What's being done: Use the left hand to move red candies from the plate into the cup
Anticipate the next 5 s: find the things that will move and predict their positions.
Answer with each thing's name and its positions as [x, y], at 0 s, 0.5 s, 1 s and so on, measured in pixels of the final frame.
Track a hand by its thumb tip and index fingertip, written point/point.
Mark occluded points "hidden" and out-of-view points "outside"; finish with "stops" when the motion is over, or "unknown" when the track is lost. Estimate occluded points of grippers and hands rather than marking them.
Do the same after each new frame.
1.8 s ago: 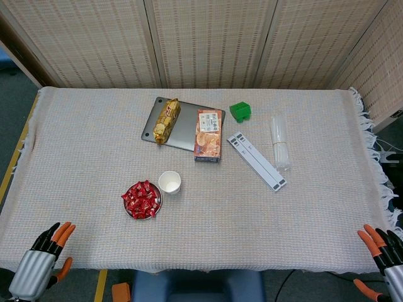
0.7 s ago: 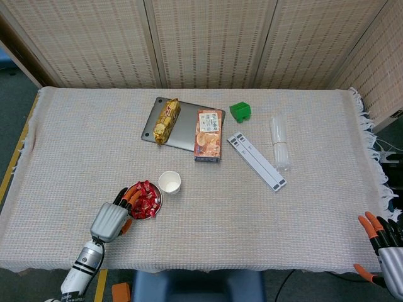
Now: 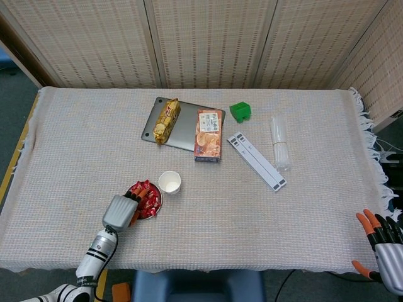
red wrapped candy: [139, 204] hidden hidden hidden hidden hidden hidden [171, 183] stops
left robot hand: [138, 213]/[147, 190] [139, 212]/[145, 195] [140, 210]/[143, 199] [139, 207]/[142, 193] [154, 198]/[161, 183] [170, 190]/[180, 174] [176, 187]/[186, 169] [170, 195]/[181, 172] [152, 211]/[163, 187] [147, 217]/[158, 195] [149, 213]/[158, 194]
right robot hand: [352, 261]/[356, 214] [353, 262]/[357, 214] [353, 263]/[357, 216] [353, 262]/[357, 214] [356, 260]/[361, 212] [358, 259]/[365, 211] [360, 258]/[368, 210] [360, 259]/[368, 212] [357, 261]/[363, 214] stops

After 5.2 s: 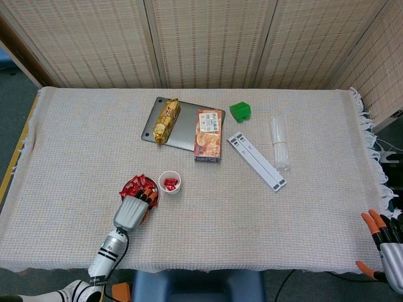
red wrapped candy: [153, 204] [151, 204] [150, 203] [150, 203] [149, 202] [147, 202] [144, 201] [141, 198] [152, 183] [179, 184] [177, 183]
left robot hand: [149, 211]/[157, 193] [145, 210]/[151, 194] [144, 208]/[150, 191] [145, 206]/[149, 192] [145, 205]/[148, 193] [143, 205]/[146, 194] [141, 203]/[144, 192] [139, 199]/[142, 186] [152, 186]/[155, 170] [179, 186]/[184, 171] [176, 185]/[182, 170]

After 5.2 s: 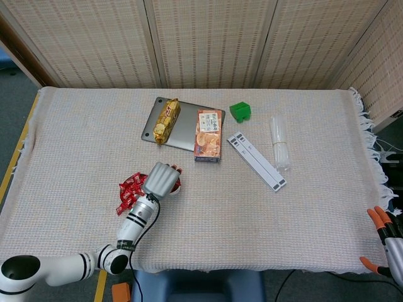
red wrapped candy: [122, 208] [122, 208] [122, 208] [122, 208] hidden hidden [122, 208] [121, 208] [122, 207] [124, 205] [127, 201]
left robot hand: [174, 185]/[181, 170] [173, 184]/[180, 169] [173, 184]/[181, 166] [174, 185]/[184, 165] [158, 193]/[168, 170] [131, 208]/[140, 183] [119, 215]/[123, 196] [123, 213]/[124, 199] [126, 211]/[124, 200] [129, 207]/[128, 195] [132, 201]/[132, 188]
right robot hand: [360, 257]/[368, 209] [361, 257]/[368, 209] [361, 256]/[369, 209] [361, 257]/[369, 209] [360, 258]/[368, 210] [357, 261]/[364, 213] [356, 263]/[361, 215] [356, 263]/[361, 215] [356, 263]/[362, 214] [357, 262]/[363, 213] [358, 261]/[365, 213]

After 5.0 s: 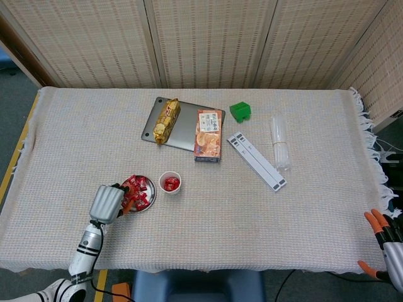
red wrapped candy: [127, 201] [151, 186] [172, 182] [175, 181] [175, 182] [174, 183] [171, 185] stops
left robot hand: [132, 201]/[132, 188] [155, 189]/[156, 175] [171, 186]/[173, 171] [171, 185]/[175, 170] [173, 187]/[181, 161] [174, 188]/[184, 159] [171, 192]/[182, 162] [146, 198]/[154, 168] [129, 204]/[137, 178] [130, 207]/[139, 184] [135, 203]/[144, 184]

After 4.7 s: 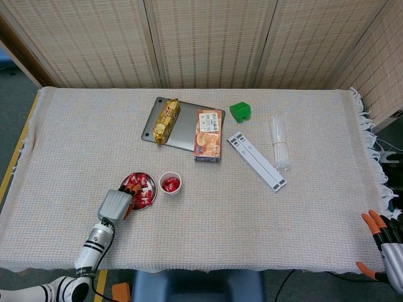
red wrapped candy: [141, 203] [141, 202] [142, 201] [141, 201] [138, 201] [138, 200] [137, 194] [164, 187] [172, 181] [172, 179] [170, 178]
left robot hand: [132, 206]/[140, 185] [137, 201]/[146, 184] [140, 204]/[148, 185] [140, 204]/[145, 189] [137, 205]/[140, 191] [137, 204]/[140, 190] [140, 197]/[143, 182] [167, 192]/[171, 178] [173, 186]/[178, 171] [169, 187]/[175, 173] [153, 197]/[160, 178]

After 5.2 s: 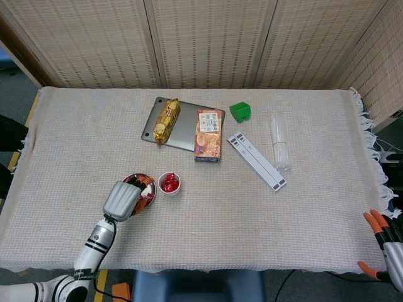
red wrapped candy: hidden hidden [115, 206] [113, 207] [112, 205] [132, 197] [166, 185] [174, 182] [171, 181] stops
left robot hand: [145, 201]/[153, 180] [124, 209]/[131, 190] [117, 209]/[121, 191] [115, 210]/[117, 194] [114, 208]/[114, 196] [133, 200]/[135, 189] [167, 189]/[170, 177] [172, 187]/[178, 171] [153, 193]/[161, 171] [130, 202]/[137, 182] [127, 204]/[133, 185]

